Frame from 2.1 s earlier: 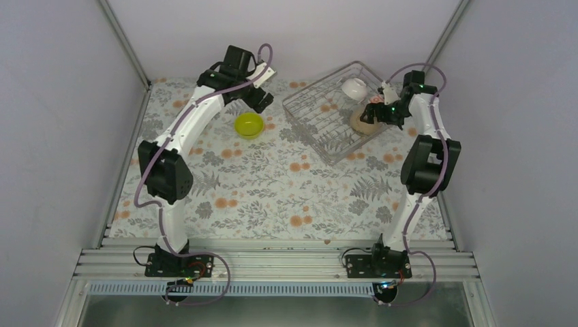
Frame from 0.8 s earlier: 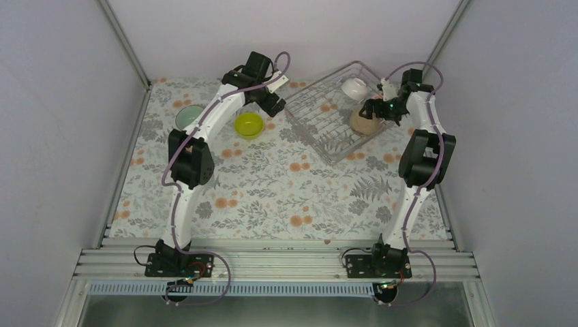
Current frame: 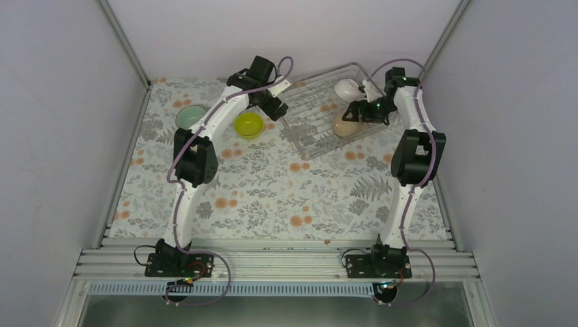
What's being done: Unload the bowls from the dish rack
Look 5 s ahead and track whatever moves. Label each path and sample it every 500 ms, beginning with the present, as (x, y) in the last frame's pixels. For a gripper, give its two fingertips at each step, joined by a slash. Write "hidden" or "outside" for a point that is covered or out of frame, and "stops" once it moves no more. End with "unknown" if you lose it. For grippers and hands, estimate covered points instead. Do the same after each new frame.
beige bowl: (347, 124) (342, 124) (341, 125) (317, 133) (319, 129) (319, 131) (322, 131) (320, 132) (320, 115) (295, 97) (251, 111)
robot's left gripper: (269, 97)/(285, 114) (274, 102)/(290, 120) (275, 103)/(291, 120) (276, 104)/(292, 122) (277, 104)/(293, 122) (278, 105)/(294, 123) (279, 105)/(295, 124) (279, 105)/(295, 124) (282, 97)/(298, 118) (235, 77)/(257, 99) (178, 93)/(205, 109)
robot's right gripper: (343, 120)/(361, 121) (339, 121)/(357, 123) (338, 121)/(355, 123) (332, 122)/(348, 124) (326, 126)/(344, 122) (325, 124)/(342, 118) (330, 128)/(340, 125) (330, 130)/(331, 129) (331, 117)/(332, 117) (317, 79)/(318, 79) (261, 101)/(262, 100)

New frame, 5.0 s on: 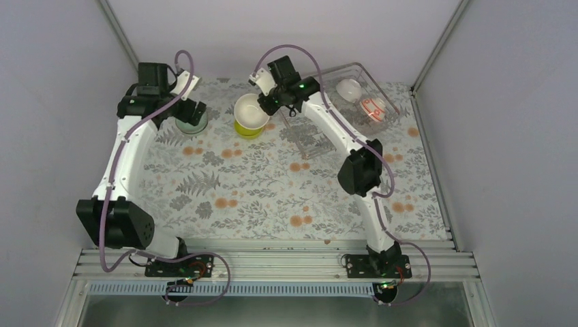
beige bowl: (251, 111) (250, 115) (248, 119) (248, 124) stops
robot's left gripper: (178, 94)/(205, 109) (160, 107)/(188, 119) (166, 113)/(193, 124) (169, 118)/(195, 129) (173, 120)/(197, 131) (197, 98)/(220, 113) (219, 101)/(240, 115) (219, 101)/(239, 116) (216, 104)/(237, 118) stops
robot's right gripper: (261, 100)/(262, 100) (259, 105)/(260, 104) (257, 110)/(257, 109) (254, 116)/(256, 114) (251, 115)/(262, 104) (296, 71)/(315, 59) (361, 115)/(381, 103) (375, 120)/(395, 106) (367, 120)/(385, 105) (366, 115)/(384, 101) (365, 99)/(384, 86)

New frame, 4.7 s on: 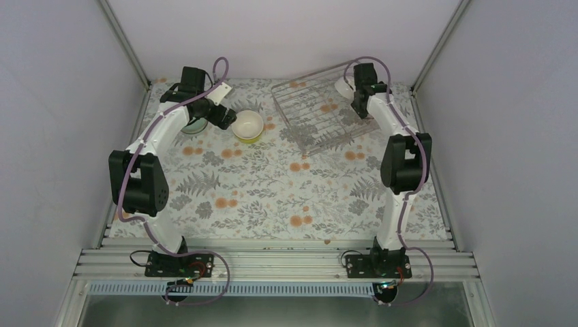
orange patterned bowl: hidden hidden hidden hidden hidden (376, 104) (376, 103) (376, 101) (370, 63) (312, 83) (263, 101)
robot's left gripper: (215, 104)/(236, 119) (215, 104)/(236, 119) (214, 104)/(235, 119) (214, 106)/(235, 120) (212, 108)/(233, 122) (212, 109)/(232, 123) (212, 110)/(232, 123) (208, 106)/(229, 119) (171, 92)/(197, 105) (143, 102)/(172, 112) (129, 114)/(158, 120)
robot's right gripper: (366, 109)/(385, 95) (363, 104)/(381, 90) (361, 110)/(380, 96) (366, 110)/(384, 97) (373, 102)/(388, 89) (377, 103)/(388, 93) (381, 99)/(382, 98) (379, 90)/(380, 89) (371, 53)/(372, 52) (305, 54)/(306, 53) (271, 91)/(272, 90)

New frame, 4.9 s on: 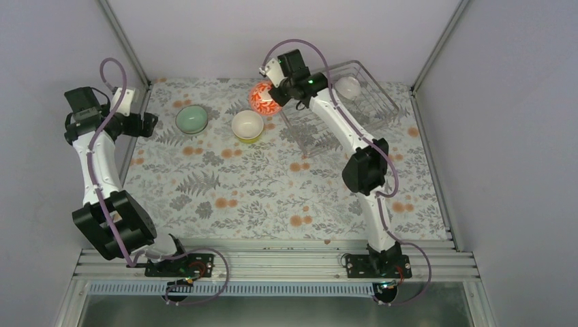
orange patterned bowl: (265, 98) (255, 114) (248, 125) stops
robot's left gripper: (128, 112)/(157, 119) (131, 117)/(160, 123) (136, 124)/(163, 129) (138, 126)/(165, 131) (139, 127)/(166, 132) (139, 130)/(165, 135) (138, 129)/(165, 134) (137, 132)/(164, 137) stops
robot's right gripper: (275, 89)/(276, 88) (261, 109)/(262, 108) (254, 119)/(254, 118) (254, 119)/(255, 118) (250, 120)/(258, 112) (255, 119)/(266, 110) (262, 88)/(263, 88) (258, 107)/(259, 106) stops

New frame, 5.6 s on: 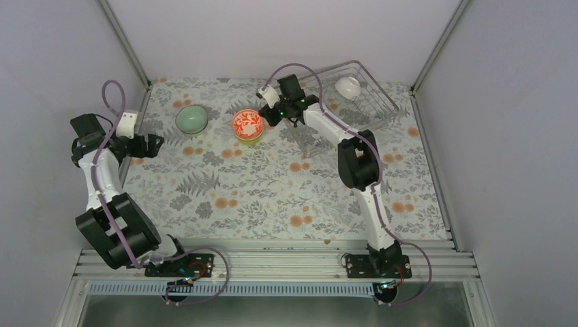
wire dish rack: (334, 107) (334, 107) (334, 107) (334, 107) (334, 107) (334, 107) (334, 107) (334, 107) (334, 108) (334, 108) (334, 129)
white bowl: (348, 88) (348, 88) (348, 88) (348, 88) (348, 88) (348, 88) (348, 88) (348, 88) (348, 88) (348, 88) (352, 111)
robot's left gripper: (136, 135)/(163, 139) (137, 135)/(163, 139) (142, 122)/(169, 127) (162, 105)/(189, 113) (164, 105)/(191, 113) (166, 107)/(192, 115) stops
robot's right gripper: (260, 114)/(260, 114) (259, 110)/(268, 101) (327, 63)/(353, 48) (346, 95)/(367, 78) (356, 100)/(376, 84) (353, 102)/(371, 85) (385, 85)/(411, 74) (395, 106)/(413, 103) (390, 112)/(398, 111) (397, 111)/(398, 111) (398, 139)/(399, 139)

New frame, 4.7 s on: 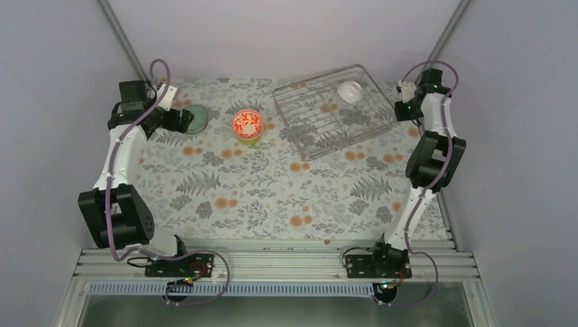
wire dish rack: (336, 111) (333, 140) (334, 148) stops
white bowl: (350, 92) (354, 123) (355, 132) (355, 133) (355, 133) (355, 133) hidden hidden hidden hidden hidden
robot's right gripper: (398, 116)/(399, 116) (397, 158)/(399, 157) (397, 148)/(416, 143) (366, 139)/(382, 130) (348, 136)/(363, 127) (340, 135)/(358, 123) (343, 136)/(363, 124) (348, 137)/(368, 124) (355, 134)/(368, 125) (367, 129)/(374, 126) (372, 134)/(380, 130)

